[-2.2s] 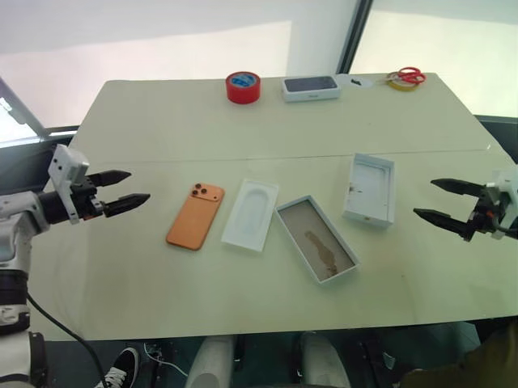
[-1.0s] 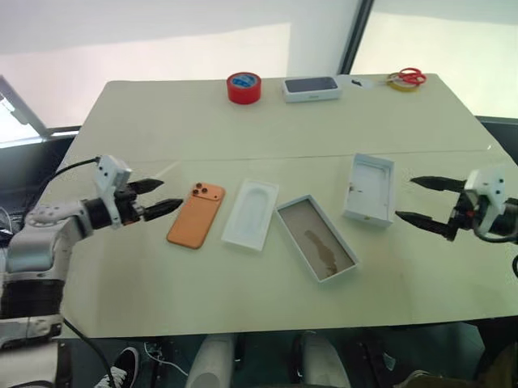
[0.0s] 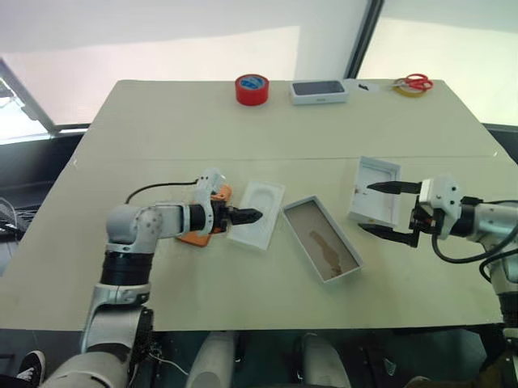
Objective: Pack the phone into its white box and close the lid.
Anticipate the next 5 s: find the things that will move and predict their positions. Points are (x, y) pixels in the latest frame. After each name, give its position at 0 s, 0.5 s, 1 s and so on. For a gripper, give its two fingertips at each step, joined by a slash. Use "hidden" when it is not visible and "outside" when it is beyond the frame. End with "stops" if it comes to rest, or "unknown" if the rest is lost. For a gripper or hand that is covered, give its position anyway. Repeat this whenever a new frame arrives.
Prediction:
orange phone: (203, 215) (206, 213) (206, 213) (206, 213) (206, 213) (204, 213) (204, 213) (203, 213) (199, 214) (193, 216) (190, 217)
white insert tray: (257, 215) (262, 216) (258, 199) (258, 179) (268, 170) (289, 184) (305, 201) (306, 205) (301, 207) (294, 206) (291, 206)
white box base with brown interior: (322, 239) (328, 240) (330, 240) (325, 225) (314, 205) (308, 210) (308, 209) (307, 209) (301, 209) (294, 209) (291, 209)
white box lid with phone picture: (376, 192) (379, 193) (379, 193) (380, 193) (380, 193) (379, 193) (379, 193) (377, 193) (373, 191) (367, 189) (363, 188)
left gripper: (262, 214)/(259, 217) (254, 212)/(250, 216) (247, 199)/(244, 201) (245, 181)/(243, 184) (255, 172)/(252, 176) (276, 186)/(273, 190) (293, 199)/(290, 203) (269, 186)/(282, 192) (222, 184)/(241, 201) (181, 187)/(198, 202) (178, 199)/(182, 205)
right gripper: (367, 187)/(358, 225) (364, 188)/(354, 226) (348, 238)/(345, 263) (328, 258)/(329, 270) (311, 228)/(309, 242) (333, 209)/(330, 236) (361, 201)/(354, 227) (335, 194)/(330, 210) (304, 201)/(302, 207) (278, 190)/(278, 192) (236, 196)/(236, 199)

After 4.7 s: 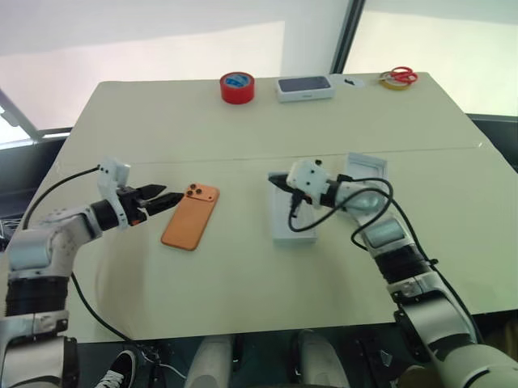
orange phone: (190, 217) (190, 217) (194, 218) (197, 212) (196, 211) (194, 211) (208, 209) (224, 205) (229, 205) (239, 185) (253, 193)
white insert tray: (291, 206) (291, 206) (291, 209) (291, 209) (290, 208) (288, 208) (288, 207) (291, 206) (293, 206) (275, 206) (272, 206)
white box base with brown interior: (291, 209) (291, 209) (291, 211) (291, 211) (290, 211) (288, 210) (288, 210) (291, 209) (293, 209) (275, 209) (273, 209)
left gripper: (168, 187)/(185, 195) (185, 208)/(180, 212) (196, 216)/(183, 210) (206, 218)/(198, 218) (203, 217)/(197, 219) (201, 215)/(195, 219) (214, 213)/(209, 218) (230, 209)/(225, 215) (235, 209)/(231, 214) (245, 190)/(241, 195) (258, 197)/(254, 202)
right gripper: (268, 177)/(268, 179) (215, 209)/(215, 212) (207, 219)/(207, 222) (210, 217)/(210, 220) (212, 216)/(212, 219) (214, 214)/(214, 218) (259, 225)/(260, 247) (287, 227)/(289, 252) (292, 234)/(292, 243) (272, 236)/(272, 240) (294, 215)/(292, 237)

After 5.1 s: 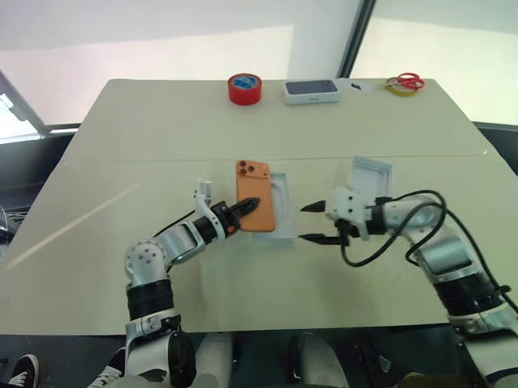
orange phone: (256, 196) (266, 200) (271, 205) (274, 204) (294, 205) (333, 209) (338, 211) (338, 211) (335, 210) (329, 209) (329, 209)
white box base with brown interior: (274, 209) (273, 208) (272, 208) (275, 208) (294, 208) (333, 211) (338, 213) (338, 213) (335, 213) (330, 211) (330, 211)
white box lid with phone picture: (368, 192) (367, 191) (366, 191) (368, 191) (375, 192) (388, 191) (388, 191) (388, 191) (386, 190) (382, 188) (383, 184)
left gripper: (261, 200)/(257, 205) (267, 202)/(262, 208) (259, 207)/(255, 211) (246, 204)/(244, 207) (273, 205)/(271, 208) (311, 209)/(309, 212) (296, 203)/(298, 212) (248, 179)/(263, 205) (232, 191)/(240, 226) (231, 197)/(237, 237) (231, 193)/(239, 234)
right gripper: (300, 210)/(298, 236) (304, 202)/(300, 226) (306, 197)/(302, 217) (304, 203)/(304, 206) (315, 208)/(315, 211) (355, 212)/(355, 214) (368, 200)/(362, 210) (389, 168)/(367, 196) (376, 173)/(359, 207) (364, 182)/(353, 203) (364, 193)/(357, 199)

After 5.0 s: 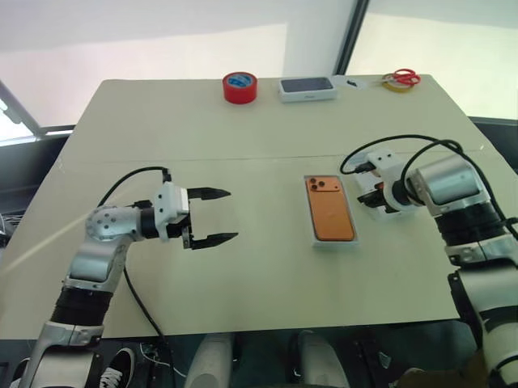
white box base with brown interior: (330, 211) (330, 211) (327, 212) (325, 211) (332, 212) (331, 211) (336, 212) (338, 213) stops
white box lid with phone picture: (383, 184) (381, 167) (295, 110) (273, 192) (295, 203) (317, 204) (328, 214) (336, 213) (342, 211) stops
left gripper: (231, 193)/(239, 234) (236, 190)/(244, 226) (244, 197)/(244, 200) (247, 196)/(246, 198) (285, 199)/(284, 201) (314, 203)/(313, 205) (281, 217)/(280, 220) (308, 211)/(307, 213) (313, 202)/(312, 205) (313, 199)/(312, 201) (313, 196)/(312, 198)
right gripper: (364, 193)/(357, 199) (361, 175)/(359, 178) (282, 133)/(280, 134) (274, 210)/(272, 212) (292, 209)/(291, 212) (356, 186)/(354, 188) (366, 179)/(357, 184) (360, 185)/(356, 188) stops

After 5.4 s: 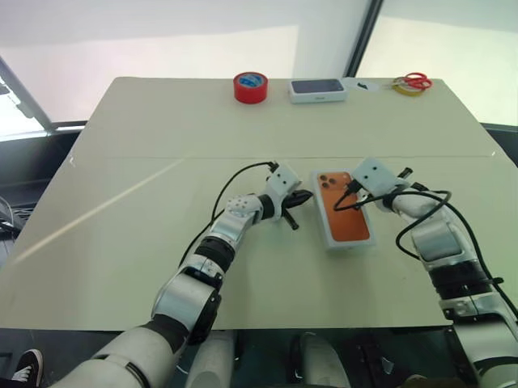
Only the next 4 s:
left gripper: (313, 193)/(312, 196) (313, 200)/(312, 202) (319, 223)/(318, 225) (322, 218)/(321, 219) (327, 207)/(326, 209) (331, 197)/(330, 199) (328, 203)/(327, 205) (304, 188)/(315, 206) (267, 173)/(283, 201)
right gripper: (357, 187)/(355, 189) (367, 201)/(365, 203) (371, 217)/(369, 219) (370, 212)/(369, 215) (365, 199)/(363, 201) (359, 186)/(357, 187) (351, 197)/(349, 200) (352, 197)/(338, 215) (367, 188)/(348, 215)

